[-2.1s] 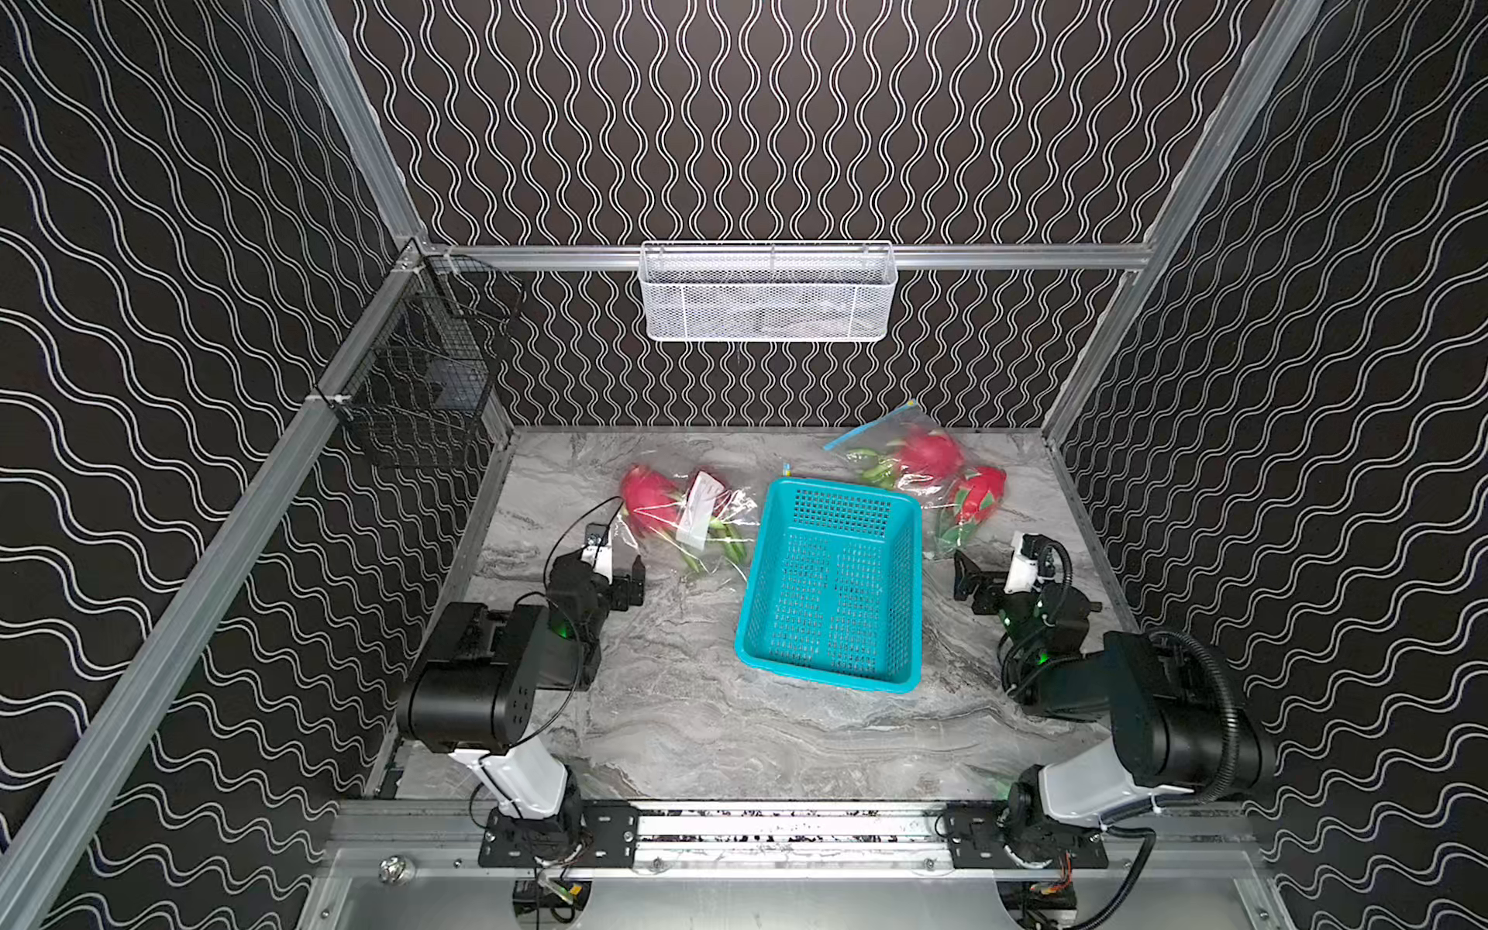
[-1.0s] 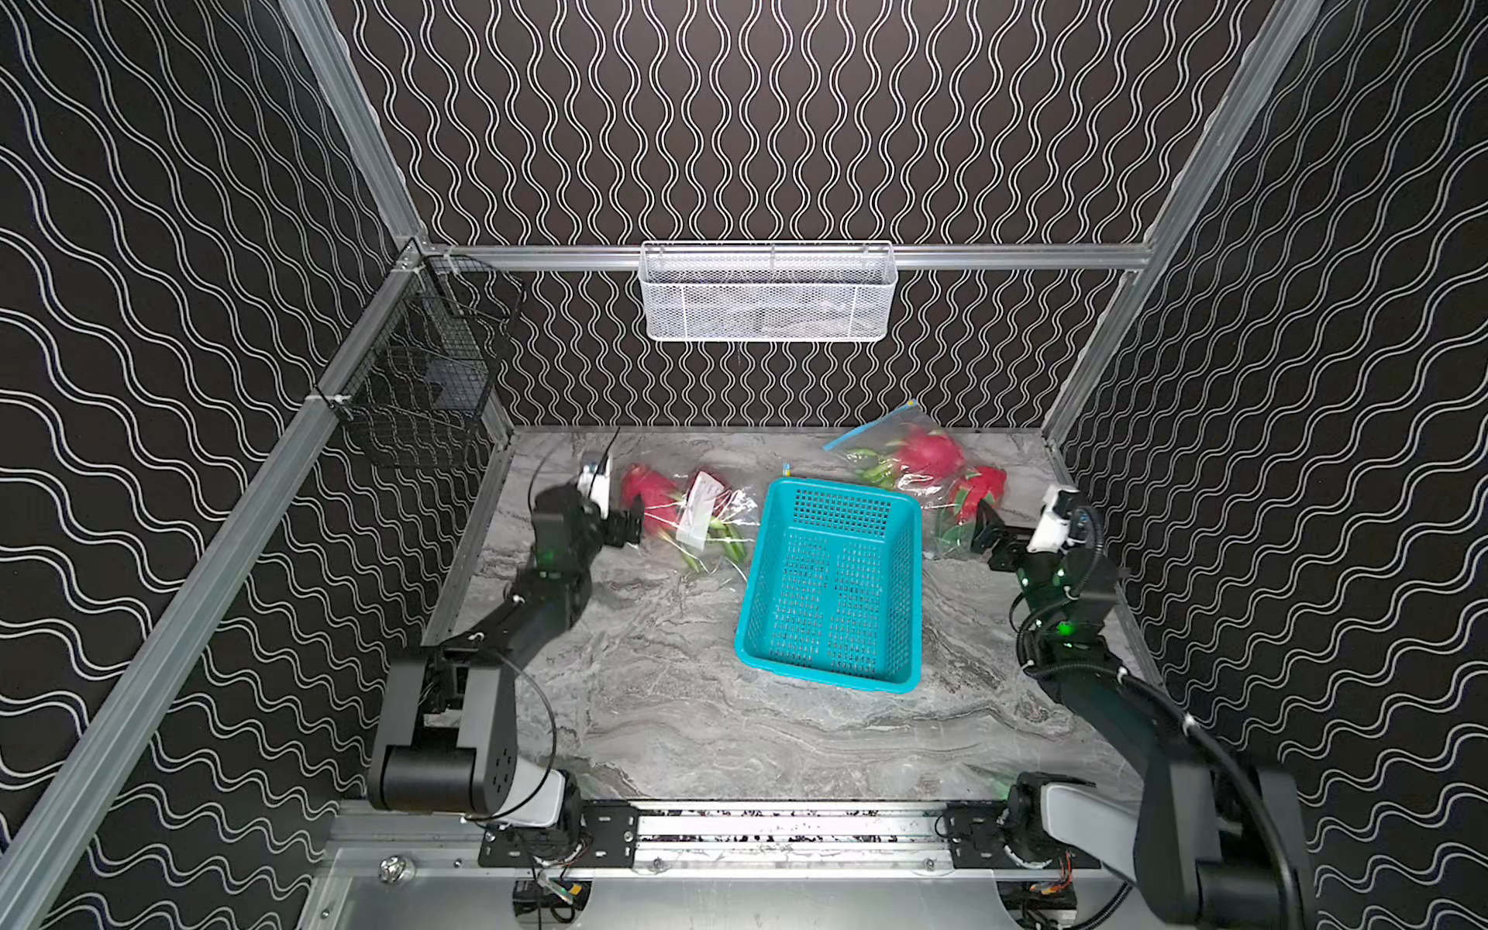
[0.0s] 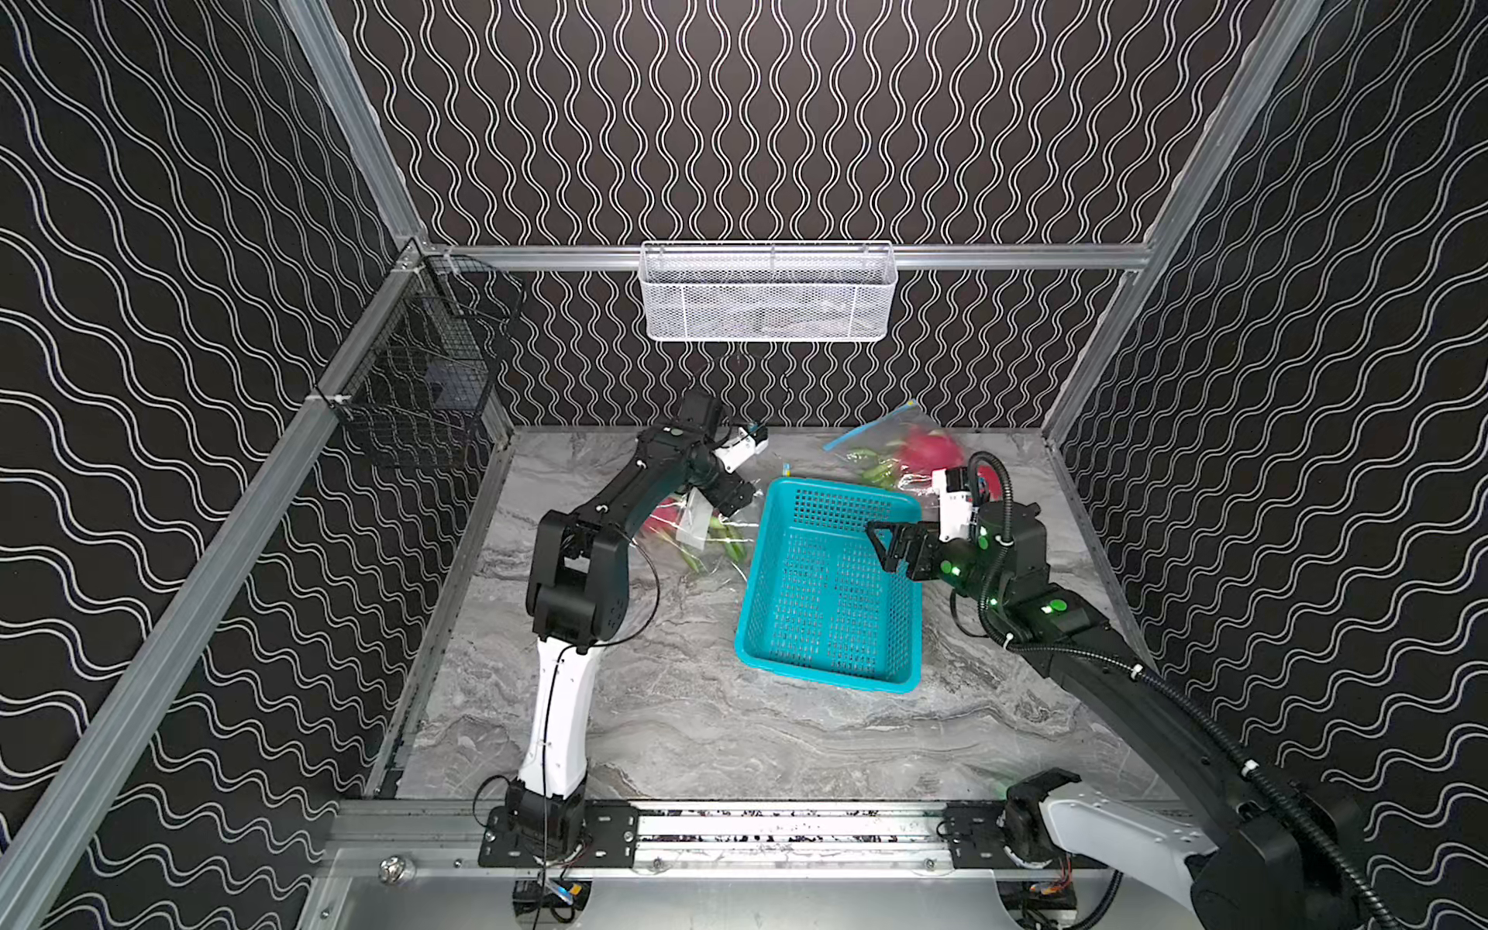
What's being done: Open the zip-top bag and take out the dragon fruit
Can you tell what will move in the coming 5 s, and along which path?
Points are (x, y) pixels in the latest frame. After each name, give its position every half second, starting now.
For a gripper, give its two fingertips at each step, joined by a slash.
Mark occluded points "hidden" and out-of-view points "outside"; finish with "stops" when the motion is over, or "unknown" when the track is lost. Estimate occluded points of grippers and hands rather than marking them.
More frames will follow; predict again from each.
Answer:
clear zip-top bag with white label: (691, 514) (689, 519) (672, 541) (663, 576) (664, 586) (665, 596) (675, 581) (673, 579) (671, 587) (674, 594) (675, 600)
pink dragon fruit: (709, 509) (699, 521) (678, 542) (682, 580) (684, 588) (685, 596) (684, 585) (677, 585) (679, 593) (687, 597) (689, 602)
pink dragon fruit: (653, 505) (648, 507) (637, 543) (637, 612) (638, 615) (639, 618) (654, 623) (658, 627) (658, 632) (662, 640) (663, 644)
robot's left gripper: (721, 471)/(748, 501) (735, 505)/(736, 506) (666, 501)/(667, 501) (668, 513)/(669, 513) (680, 543)/(680, 544) (682, 550)/(682, 551) (635, 508)/(668, 544) (564, 502)/(587, 545) (603, 494)/(614, 543) (616, 535)/(616, 539) (623, 554)/(623, 555)
robot's right gripper: (869, 526)/(916, 527) (860, 529)/(905, 528) (829, 534)/(873, 527) (754, 561)/(792, 546) (711, 564)/(739, 561) (711, 574)/(719, 575) (710, 531)/(710, 531) (673, 526)/(674, 525) (668, 513)/(668, 512) (688, 532)/(688, 532) (644, 564)/(651, 512)

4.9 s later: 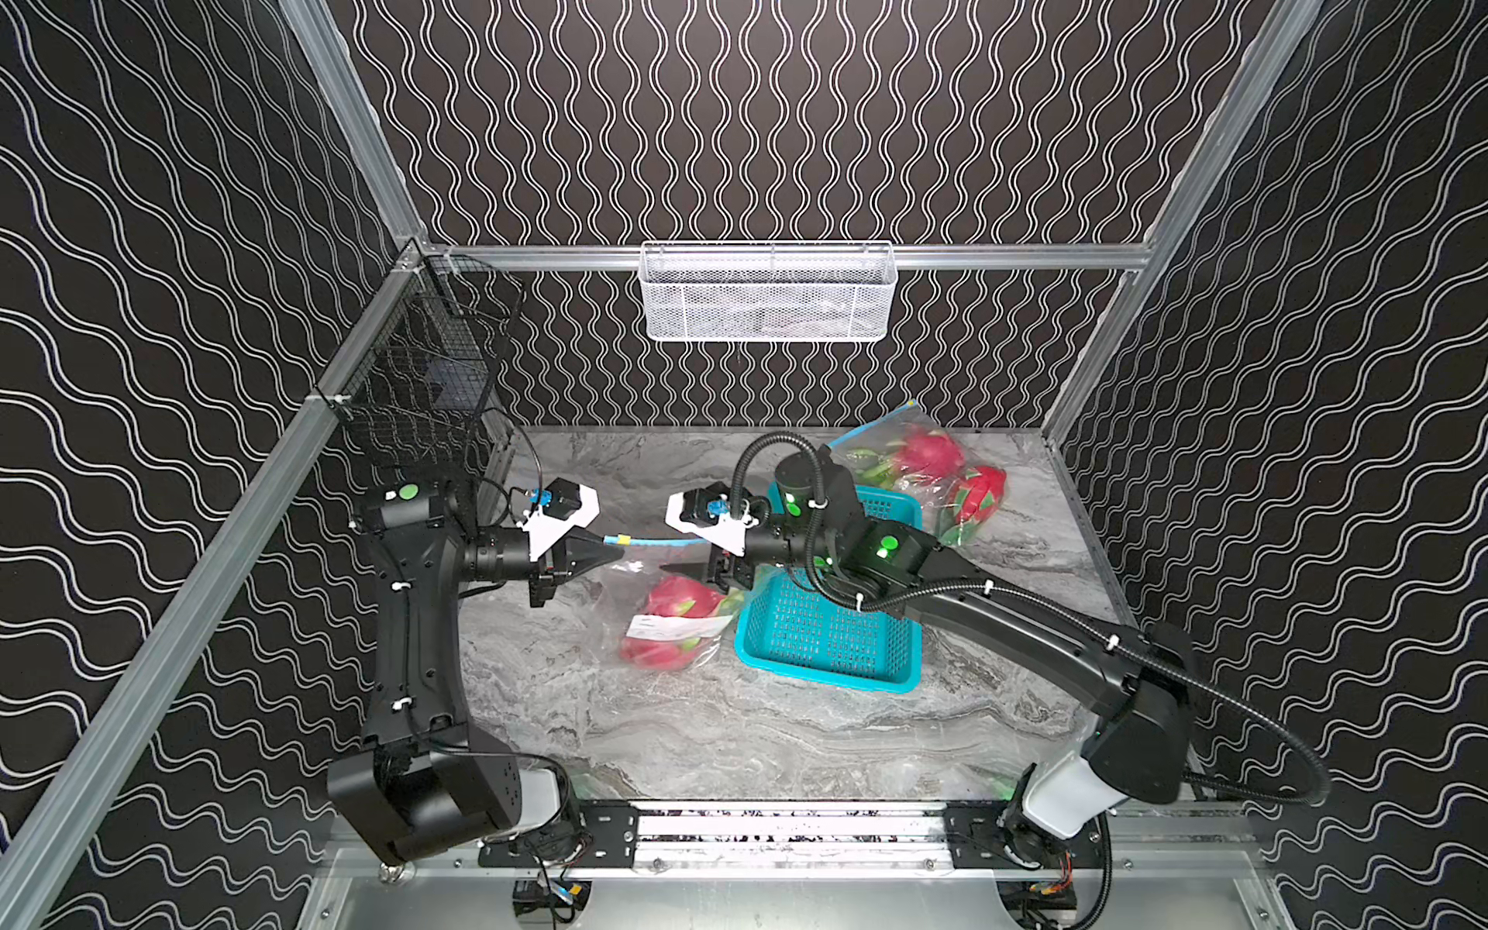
pink dragon fruit: (663, 644) (663, 644) (663, 644) (661, 648) (653, 653) (651, 653) (635, 658) stops
robot's left gripper: (622, 552)/(622, 553) (623, 556)/(623, 557) (622, 555)/(622, 556) (622, 554)/(622, 555) (632, 536)/(638, 575) (639, 547)/(639, 550) (630, 537)/(631, 538) (632, 542)/(633, 544) (649, 573)/(649, 574) stops
robot's right gripper: (661, 566)/(671, 512) (621, 567)/(622, 534) (622, 553)/(622, 547) (629, 546)/(629, 543) (654, 540)/(655, 537) (650, 549)/(651, 546) (741, 572)/(741, 569) (776, 608)/(786, 581) (727, 584)/(734, 548) stops

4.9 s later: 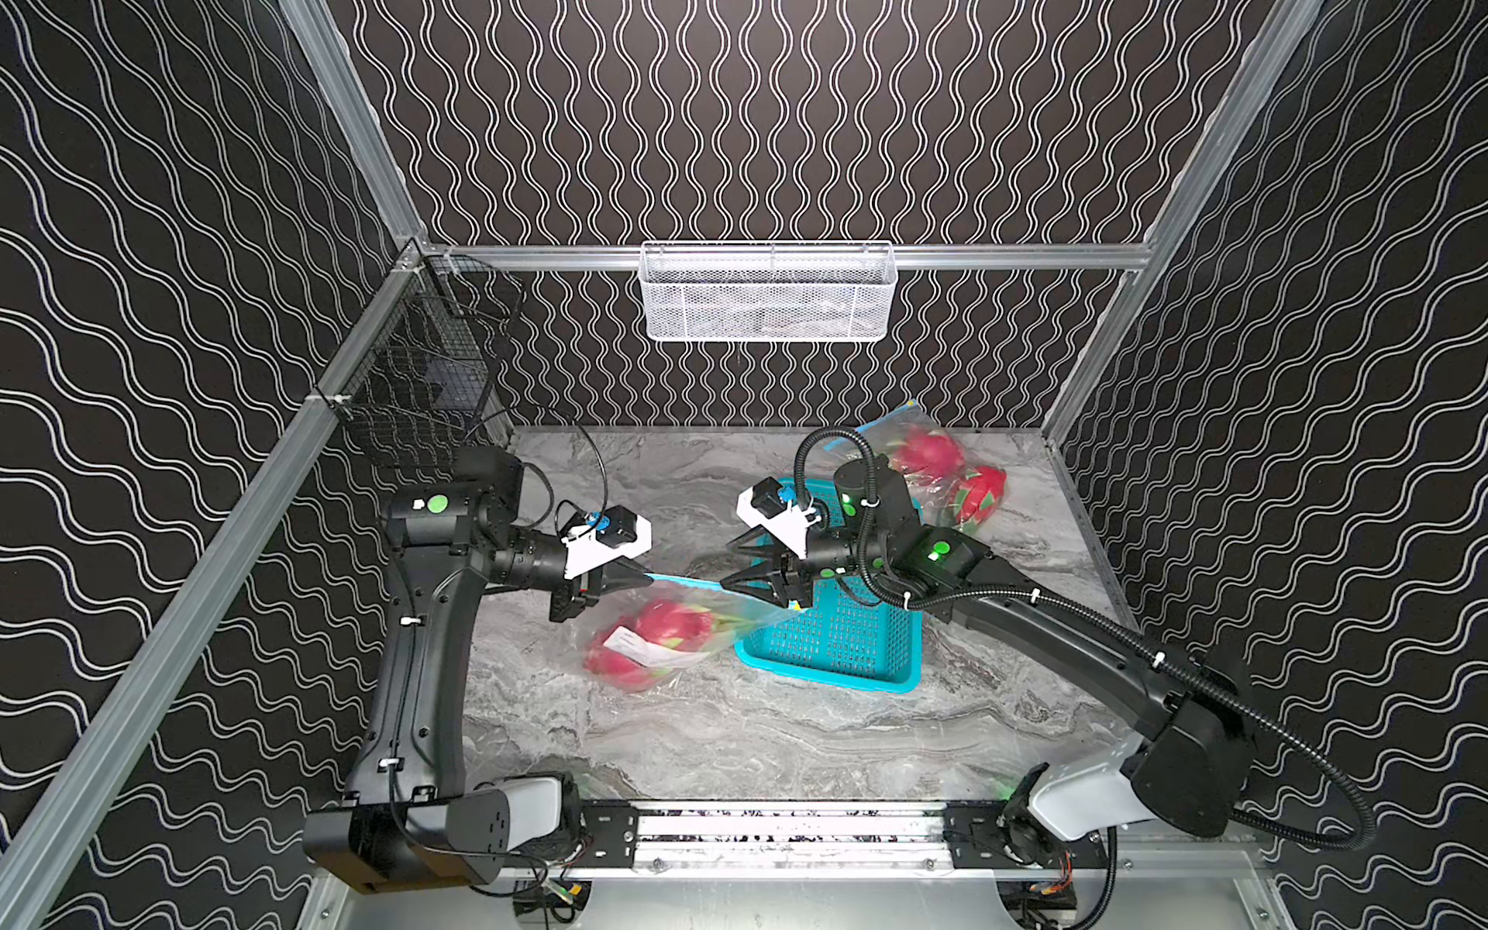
clear zip-top bag with white label: (667, 625) (667, 625) (672, 625) (672, 627) (671, 625) (672, 615) (677, 601) (678, 597) (677, 600) (675, 619) (674, 633)
pink dragon fruit: (679, 625) (679, 628) (681, 630) (681, 632) (680, 631) (682, 624) (686, 613) (686, 610) (683, 613) (678, 637) (678, 657)
pink dragon fruit: (623, 660) (623, 660) (623, 660) (623, 660) (623, 660) (634, 651) (651, 634) (658, 627) (658, 626) (658, 641) (659, 655)
robot's left gripper: (651, 579)/(651, 580) (651, 576)/(651, 578) (651, 578)/(651, 579) (651, 578)/(651, 579) (651, 578)/(651, 580) (646, 510)/(669, 562) (626, 499)/(663, 539) (626, 530)/(659, 559) (630, 549)/(631, 550) (652, 562)/(653, 563) (655, 570)/(656, 570)
robot's right gripper: (722, 583)/(727, 552) (719, 591)/(725, 565) (714, 578)/(719, 551) (716, 592)/(721, 564) (705, 608)/(712, 584) (698, 572)/(698, 571) (668, 528)/(669, 528) (658, 538)/(658, 538) (667, 548)/(673, 540) (666, 615)/(669, 605) (660, 630)/(661, 628)

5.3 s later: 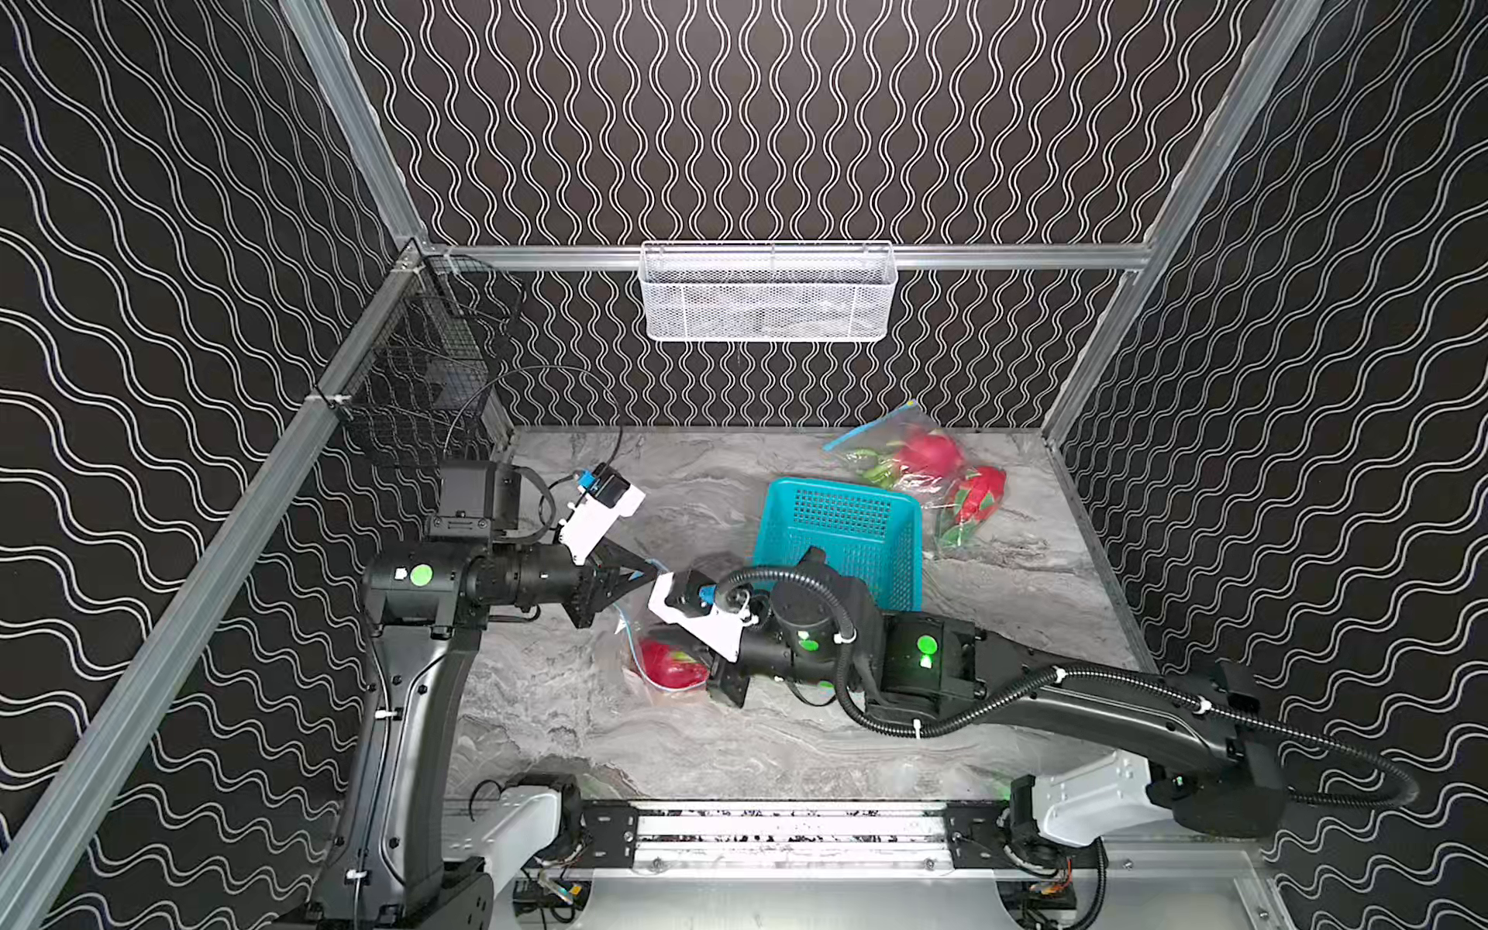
clear zip-top bag with white label: (674, 637) (667, 648) (663, 651) (660, 652) (659, 653) (661, 654) (663, 653) (665, 647) (666, 641) (683, 635) (709, 616)
pink dragon fruit: (679, 663) (681, 659) (678, 660) (675, 663) (678, 662) (687, 658) (690, 656) (683, 653) (676, 649) (681, 636) (700, 601)
pink dragon fruit: (660, 660) (653, 666) (646, 666) (641, 666) (639, 667) (641, 669) (643, 670) (641, 664) (638, 659) (669, 666) (719, 663)
teal plastic basket: (832, 581) (832, 581) (832, 581) (832, 581) (832, 581) (832, 581) (832, 581) (832, 581) (832, 581) (842, 582) (863, 582)
robot's left gripper: (654, 571)/(655, 571) (654, 570)/(655, 571) (656, 570)/(656, 570) (658, 575)/(658, 576) (667, 584)/(667, 585) (680, 581)/(680, 582) stops
robot's right gripper: (651, 634)/(651, 634) (659, 625)/(664, 612) (687, 687)/(692, 644) (697, 667)/(699, 640) (712, 669)/(717, 620) (719, 647)/(718, 608) (721, 634)/(719, 595) (715, 641)/(710, 608) (722, 634)/(722, 632) (717, 612)/(717, 610) (719, 560)/(719, 559)

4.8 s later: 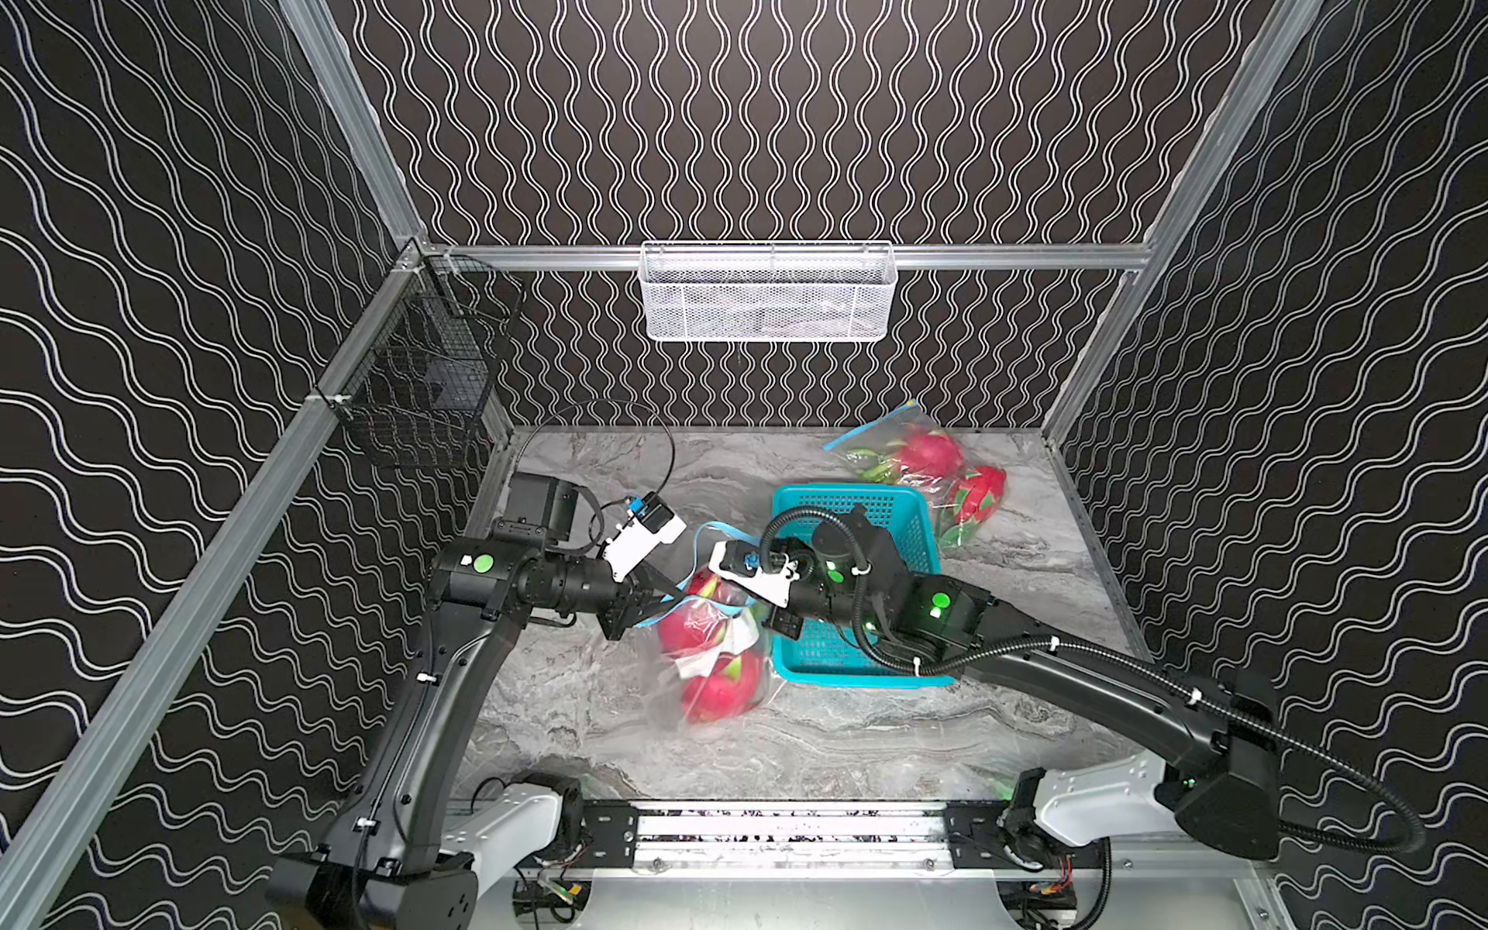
clear zip-top bag with white label: (709, 632) (709, 584) (728, 602) (728, 608) (707, 600) (687, 600) (694, 606) (689, 610) stops
pink dragon fruit: (695, 618) (709, 565) (717, 585) (718, 590) (738, 537) (787, 494) (839, 520) (855, 544) (862, 560) stops
pink dragon fruit: (723, 684) (711, 623) (729, 651) (732, 653) (697, 642) (653, 628) (639, 620) (629, 620) (618, 619) (620, 627) (621, 630)
robot's left gripper: (684, 598)/(685, 598) (650, 525)/(688, 578) (617, 607)/(644, 654) (672, 628)/(682, 658) (631, 598)/(632, 600) (603, 577)/(603, 578) (616, 576)/(616, 576) (603, 589)/(603, 590) (592, 573)/(592, 573) (599, 584)/(599, 584) (599, 588)/(599, 589)
robot's right gripper: (723, 576)/(724, 575) (738, 547)/(739, 547) (765, 562)/(766, 561) (766, 567)/(766, 566) (769, 531)/(769, 531) (817, 516)/(818, 516) (875, 535)/(875, 535) (875, 581)/(876, 581) (857, 548)/(875, 543) (772, 603)/(772, 603) (750, 627)/(751, 625)

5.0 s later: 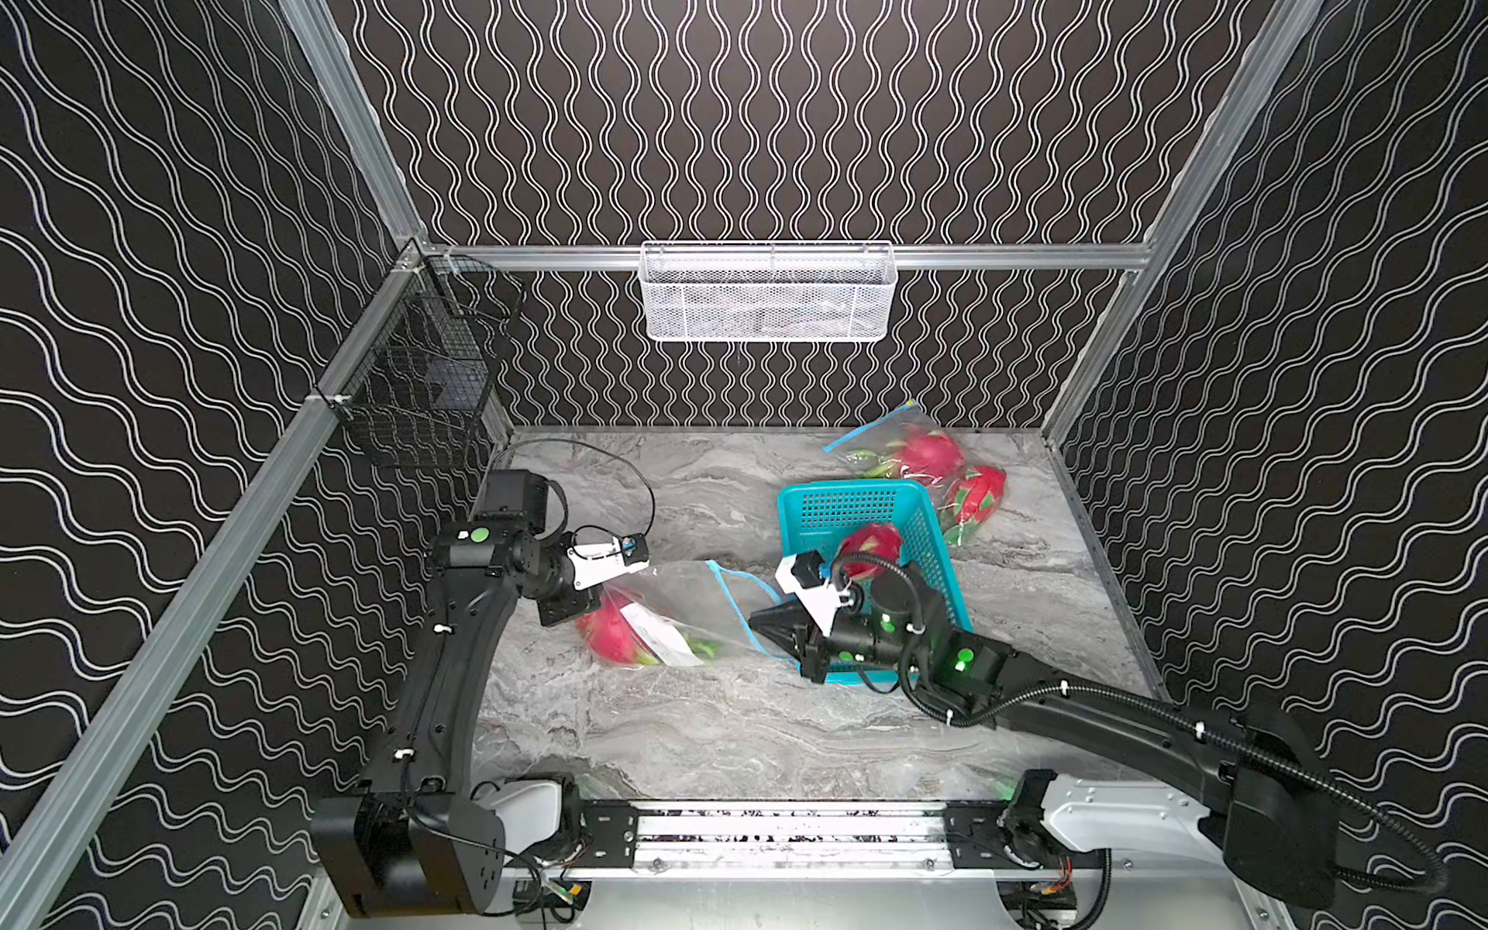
clear zip-top bag with white label: (684, 616) (681, 623) (663, 637) (656, 644) (640, 638) (639, 620) (645, 616) (648, 616) (649, 612) (649, 604) (649, 598)
pink dragon fruit: (621, 630) (628, 635) (618, 637) (611, 644) (598, 640) (595, 623) (602, 613) (608, 611) (614, 611) (625, 606) (635, 602)
robot's left gripper: (599, 588)/(599, 589) (604, 590)/(604, 591) (606, 593)/(606, 594) (587, 567)/(602, 617) (530, 605)/(543, 648) (555, 611)/(556, 613) (558, 595)/(558, 596) (563, 599)/(563, 600) (564, 600)/(564, 601) (549, 586)/(549, 586) (528, 584)/(528, 585)
robot's right gripper: (750, 624)/(752, 620) (721, 628)/(730, 609) (715, 670)/(726, 639) (699, 667)/(710, 642) (674, 662)/(686, 636) (657, 639)/(667, 613) (681, 637)/(690, 617) (678, 628)/(684, 620) (670, 618)/(671, 616) (687, 600)/(687, 599) (704, 583)/(704, 582)

